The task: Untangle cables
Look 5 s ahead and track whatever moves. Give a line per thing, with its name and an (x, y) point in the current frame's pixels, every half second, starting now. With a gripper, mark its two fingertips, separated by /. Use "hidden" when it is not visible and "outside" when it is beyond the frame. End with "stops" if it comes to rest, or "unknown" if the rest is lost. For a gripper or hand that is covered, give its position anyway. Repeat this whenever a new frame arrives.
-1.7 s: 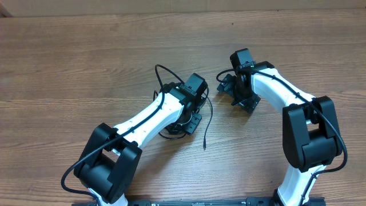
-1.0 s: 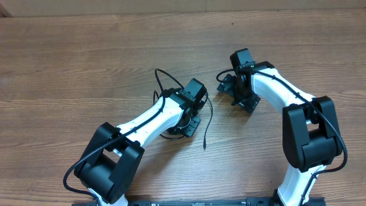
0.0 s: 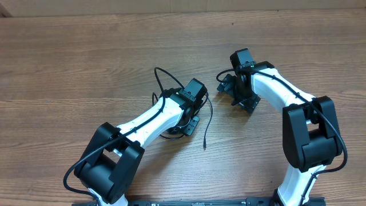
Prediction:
tangled black cable bundle: (180, 113) (179, 111) (177, 108) (176, 105) (175, 101) (175, 100) (173, 99) (163, 96) (164, 95) (169, 95) (171, 94)
robot's left gripper: (178, 124)/(187, 129) (183, 126)/(183, 126) (180, 119)/(180, 119) (177, 111)/(177, 111) (174, 102)/(174, 102) (173, 102)/(174, 102) (172, 101)/(172, 101) (158, 96)/(158, 96) (161, 92)/(161, 92) (164, 86)/(164, 86) (164, 85)/(164, 85)
robot's right gripper: (222, 93)/(243, 107) (222, 93)/(243, 107) (230, 101)/(250, 113) (220, 96)/(238, 104) (211, 94)/(227, 101) (211, 96)/(226, 104) (196, 103)/(212, 109) (185, 97)/(195, 103) (188, 98)/(192, 101) (180, 95)/(187, 100) (176, 87)/(183, 93)

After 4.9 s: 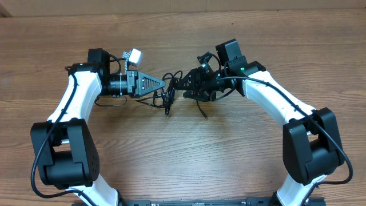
tangled black cable bundle: (171, 94) (172, 95) (172, 97) (171, 99) (170, 101) (168, 104) (172, 105) stops
robot's left gripper: (164, 83)/(164, 83) (167, 88)/(167, 88) (168, 87)/(168, 87) (168, 89)/(168, 89) (153, 90)/(153, 90) (124, 82)/(124, 82) (79, 86)/(79, 86) (69, 100)/(69, 100) (90, 101)/(96, 98) (128, 102)/(143, 93) (157, 100)/(167, 87)
robot's right gripper: (177, 88)/(183, 94) (176, 91)/(181, 95) (171, 90)/(178, 96) (166, 95)/(176, 99) (167, 95)/(178, 99) (167, 100)/(179, 103) (180, 98)/(192, 101) (183, 97)/(195, 100) stops

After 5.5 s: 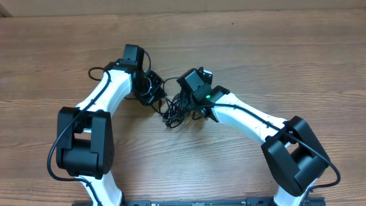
tangled black cable bundle: (174, 106) (176, 105) (169, 98) (163, 91) (171, 86) (188, 83) (206, 79) (198, 88) (185, 92) stops
robot's left gripper: (165, 95)/(165, 95) (163, 88)/(163, 88) (131, 65)/(131, 65) (78, 53)/(78, 53) (32, 44)/(32, 44) (33, 48)/(33, 48) (30, 56)/(30, 56) (46, 74)/(46, 74) (101, 90)/(101, 90) (123, 105)/(136, 98) (139, 102)/(154, 97)
robot's right gripper: (186, 98)/(194, 100) (188, 99)/(194, 101) (189, 100)/(193, 101) (188, 100)/(191, 101) (192, 99)/(196, 100) (229, 93)/(233, 94) (265, 93)/(270, 98) (256, 93)/(265, 100) (228, 89)/(242, 97) (211, 87)/(222, 90) (200, 80)/(207, 84)

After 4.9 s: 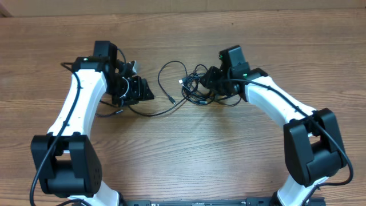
tangled black cable bundle: (184, 92) (184, 92) (184, 92) (182, 92) (179, 92) (178, 101) (177, 108) (182, 101) (193, 98) (196, 102) (197, 107)
robot's left gripper: (139, 102)/(153, 97) (140, 104)/(156, 99) (140, 103)/(155, 98) (141, 101)/(155, 97) (144, 100)/(158, 97) (142, 97)/(157, 95) (137, 83)/(153, 80) (132, 84)/(149, 81) stops
robot's right gripper: (202, 81)/(208, 84) (197, 74)/(204, 80) (189, 76)/(198, 83) (189, 73)/(198, 80) (186, 79)/(192, 84) (178, 98)/(185, 103) (179, 109)/(187, 112) (184, 91)/(200, 95) (199, 86)/(217, 92) (208, 94)/(226, 100) (199, 103)/(218, 110)

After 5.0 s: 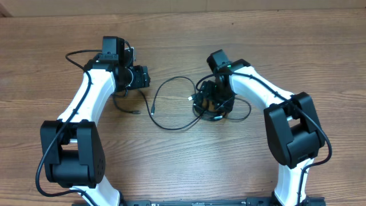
tangled black cable bundle: (197, 107) (185, 122) (186, 129) (186, 129) (186, 129) (186, 129) (186, 129) (190, 131) (192, 129) (181, 127) (170, 125)
robot's right gripper: (199, 103)/(218, 110) (178, 128)/(196, 131) (182, 111)/(201, 114) (179, 120)/(186, 122) (181, 116)/(187, 118) (187, 118)/(191, 121) (182, 119)/(189, 122) (188, 124)/(193, 126) (190, 123)/(194, 125) (187, 122)/(187, 122) (162, 124)/(162, 124)

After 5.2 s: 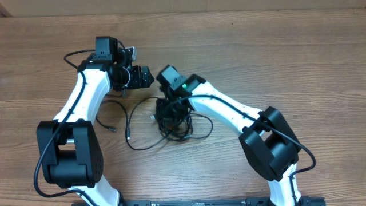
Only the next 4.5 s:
tangled black cable bundle: (166, 124) (165, 124) (164, 124) (164, 124) (164, 124) (164, 124) (164, 124) (164, 124) (160, 114) (156, 104)
robot's left gripper: (134, 83)/(153, 80) (134, 83)/(156, 79) (134, 83)/(156, 79) (134, 82)/(156, 79) (136, 82)/(153, 79) (139, 89)/(158, 84) (145, 114)/(161, 110) (155, 121)/(158, 121) (156, 110)/(156, 110) (152, 92)/(152, 92)
robot's right gripper: (160, 121)/(161, 121) (178, 99)/(190, 101) (179, 100)/(195, 104) (182, 105)/(198, 109) (184, 108)/(202, 112) (176, 115)/(189, 115) (183, 108)/(199, 110) (184, 106)/(201, 109) (188, 109)/(197, 110) (177, 106)/(187, 106)

